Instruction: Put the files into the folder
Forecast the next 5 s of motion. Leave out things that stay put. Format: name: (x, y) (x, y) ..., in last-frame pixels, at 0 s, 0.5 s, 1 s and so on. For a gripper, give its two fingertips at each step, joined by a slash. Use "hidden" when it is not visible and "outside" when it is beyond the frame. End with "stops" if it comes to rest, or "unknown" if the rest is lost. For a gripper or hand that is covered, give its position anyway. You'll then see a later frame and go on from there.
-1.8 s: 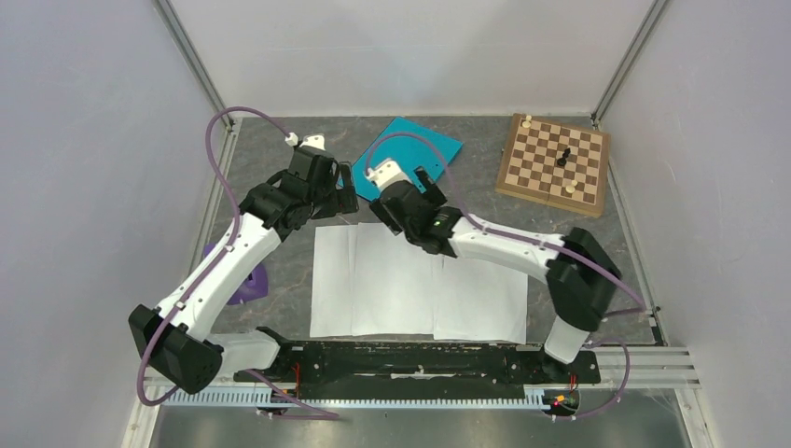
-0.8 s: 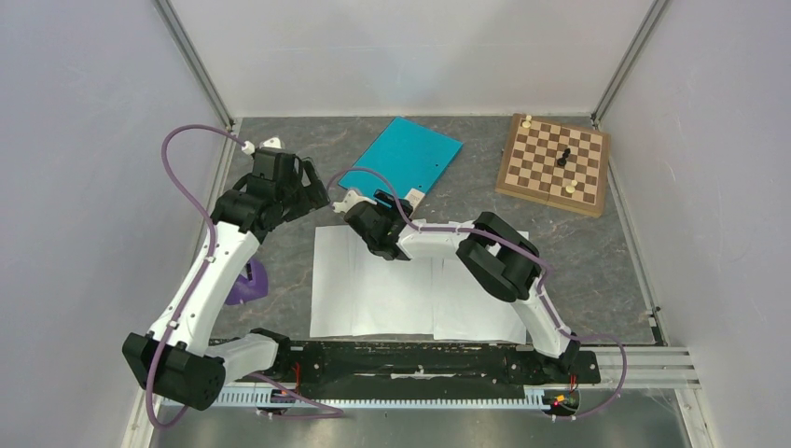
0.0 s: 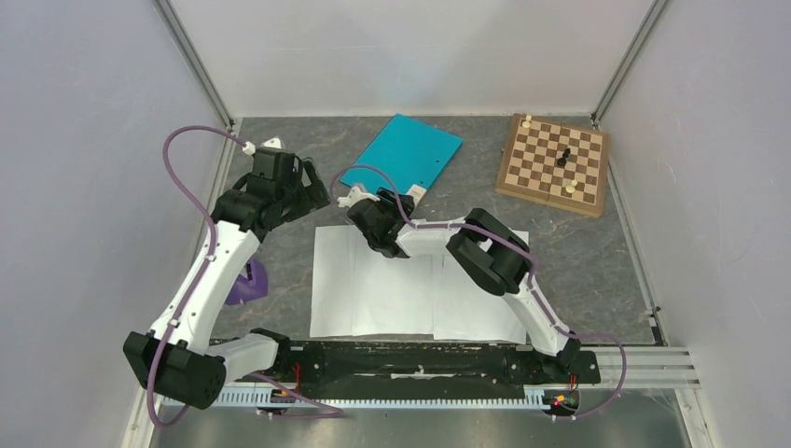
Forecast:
teal folder with black interior: (402, 163) (405, 159) (412, 156) (420, 150) (417, 153) (418, 161) (426, 168) (437, 175) (437, 187) (422, 197) (412, 219)
left gripper: (328, 203)/(304, 215) (328, 204)/(304, 217) (328, 203)/(304, 217) (332, 201)/(310, 216) (343, 192)/(321, 211) (357, 188)/(336, 212) (371, 196)/(350, 220) (381, 203)/(369, 217) (378, 192)/(373, 199) (359, 188)/(356, 194) (347, 218)/(343, 224)
right gripper: (367, 200)/(383, 189) (372, 196)/(384, 187) (381, 190)/(391, 185) (392, 179)/(399, 176) (419, 168)/(425, 167) (443, 170)/(448, 170) (454, 178)/(459, 178) (463, 189)/(468, 189) (461, 199)/(467, 198) (461, 206)/(468, 203) (458, 210)/(465, 207)

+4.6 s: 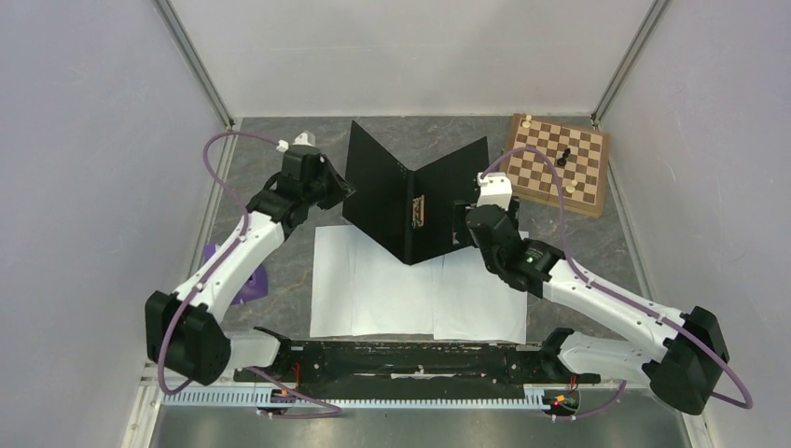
teal folder with black interior: (417, 199) (411, 227) (401, 239) stops
left gripper: (353, 188)/(350, 194) (344, 228)/(341, 235) (325, 229)/(309, 244) (360, 257)/(343, 267) (361, 274)/(346, 283) (360, 275)/(346, 285) (361, 273)/(347, 283) (362, 272)/(349, 282) (363, 270)/(349, 280) stops
right gripper: (461, 208)/(468, 204) (456, 211)/(464, 208) (434, 229)/(440, 225) (410, 235)/(418, 232) (401, 237)/(410, 234) (398, 240)/(407, 236) (398, 243)/(407, 239) stops

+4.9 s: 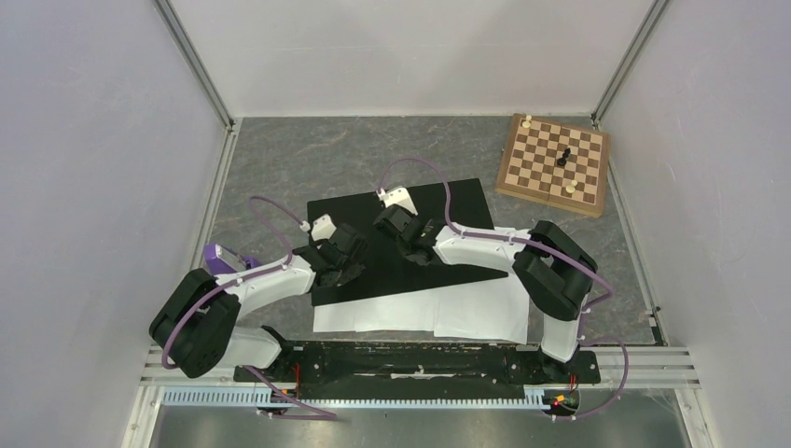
teal folder with black interior: (402, 240) (408, 246) (417, 254) stops
left gripper: (365, 267)/(351, 277) (368, 262)/(355, 271) (373, 254)/(360, 262) (370, 254)/(357, 262) (370, 254)/(356, 262) (368, 252)/(354, 260) stops
right gripper: (400, 246)/(409, 243) (409, 244)/(418, 240) (418, 252)/(427, 248) (426, 259)/(435, 256) (419, 258)/(428, 254) (412, 247)/(421, 243) (421, 250)/(429, 247) (426, 257)/(434, 253) (422, 246)/(431, 243) (416, 231)/(425, 229) (412, 220)/(420, 217)

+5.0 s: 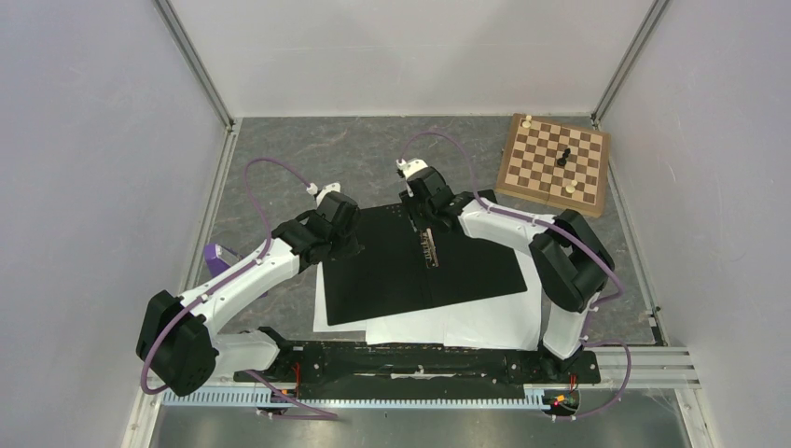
teal folder with black interior: (417, 254) (417, 254) (417, 254) (403, 232) (381, 183) stops
white paper sheet: (358, 277) (358, 277) (358, 277) (358, 277) (358, 277) (358, 277) (358, 277) (358, 277) (358, 277) (375, 278) (393, 281)
white paper sheet: (496, 291) (496, 291) (496, 291) (496, 291) (496, 291) (496, 291) (496, 291) (496, 291) (491, 290) (465, 291) (461, 291)
left gripper: (362, 249)/(349, 257) (362, 249)/(349, 257) (362, 249)/(349, 257) (362, 248)/(349, 256) (354, 239)/(339, 249) (347, 239)/(330, 252) (345, 249)/(323, 264) (341, 257)/(319, 273) (343, 256)/(321, 272) (364, 261)/(342, 276) (380, 264)/(363, 283)
right gripper: (412, 219)/(420, 217) (422, 234)/(431, 231) (426, 245)/(435, 242) (412, 220)/(421, 217) (391, 175)/(400, 172) (402, 164)/(410, 159) (433, 177)/(448, 167) (502, 262)/(525, 271) (500, 270)/(523, 282) (474, 269)/(499, 281) (470, 271)/(495, 283)

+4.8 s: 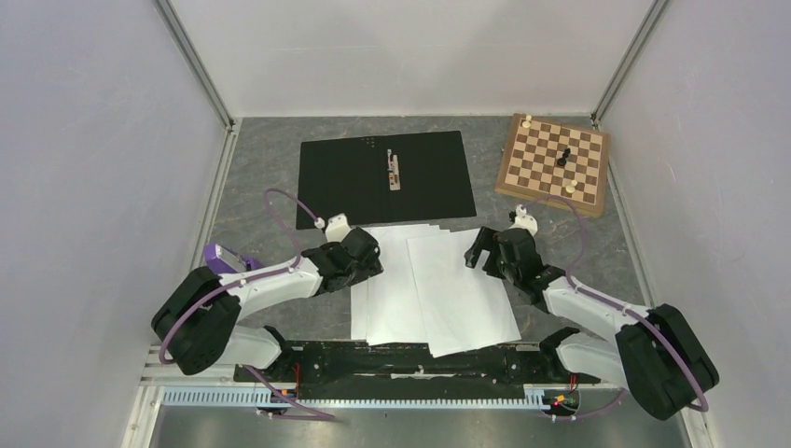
white paper sheet: (393, 281) (394, 281) (401, 282) (408, 282) (410, 282) (412, 281) (412, 280) (413, 280) (412, 282) (413, 283) (409, 269)
white paper sheet: (461, 291) (461, 291) (448, 289) (433, 286) (423, 285) (417, 283) (416, 281) (415, 278) (413, 281) (415, 283) (411, 269)
left gripper: (382, 270)/(358, 282) (378, 256)/(370, 286) (381, 247)/(385, 285) (383, 245)/(389, 285) (388, 246)/(394, 286) (392, 247)/(396, 287) (389, 253)/(392, 286) (391, 265)/(392, 284) (389, 277)/(389, 288) (391, 276)/(393, 290) (380, 248)/(383, 260)
right gripper: (467, 264)/(492, 276) (475, 282)/(499, 293) (464, 294)/(489, 302) (450, 298)/(476, 303) (439, 299)/(466, 304) (431, 301)/(459, 304) (430, 299)/(458, 302) (420, 296)/(450, 299) (419, 298)/(443, 302) (424, 301)/(437, 306) (422, 286)/(427, 290)

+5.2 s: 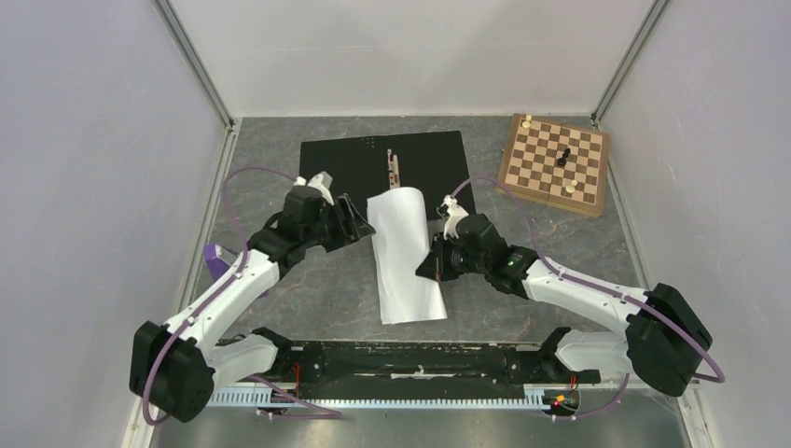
white paper sheet: (404, 255) (393, 214) (396, 204) (396, 200) (395, 197) (417, 162) (431, 189) (427, 253) (425, 241) (432, 232) (436, 227)
white paper sheet: (405, 255) (394, 214) (399, 203) (398, 198) (398, 196) (418, 162) (432, 189) (428, 254) (427, 241) (433, 232) (437, 227)
white paper sheet: (407, 255) (396, 213) (400, 203) (400, 198) (400, 194) (420, 161) (432, 188) (428, 254) (425, 240) (433, 232) (436, 227)
left gripper: (370, 225)/(373, 233) (368, 204)/(368, 209) (374, 203)/(374, 207) (377, 200)/(377, 203) (381, 194)/(381, 198) (421, 160)/(421, 164) (421, 187)/(421, 192) (402, 242)/(400, 247) (403, 250)/(400, 255) stops
right gripper: (415, 271)/(419, 275) (405, 234)/(407, 238) (412, 224)/(413, 227) (416, 222)/(417, 225) (419, 219)/(420, 223) (458, 182)/(475, 197) (487, 178)/(513, 201) (477, 219)/(503, 235) (467, 242)/(493, 257) (457, 236)/(479, 254) (448, 243)/(471, 260)

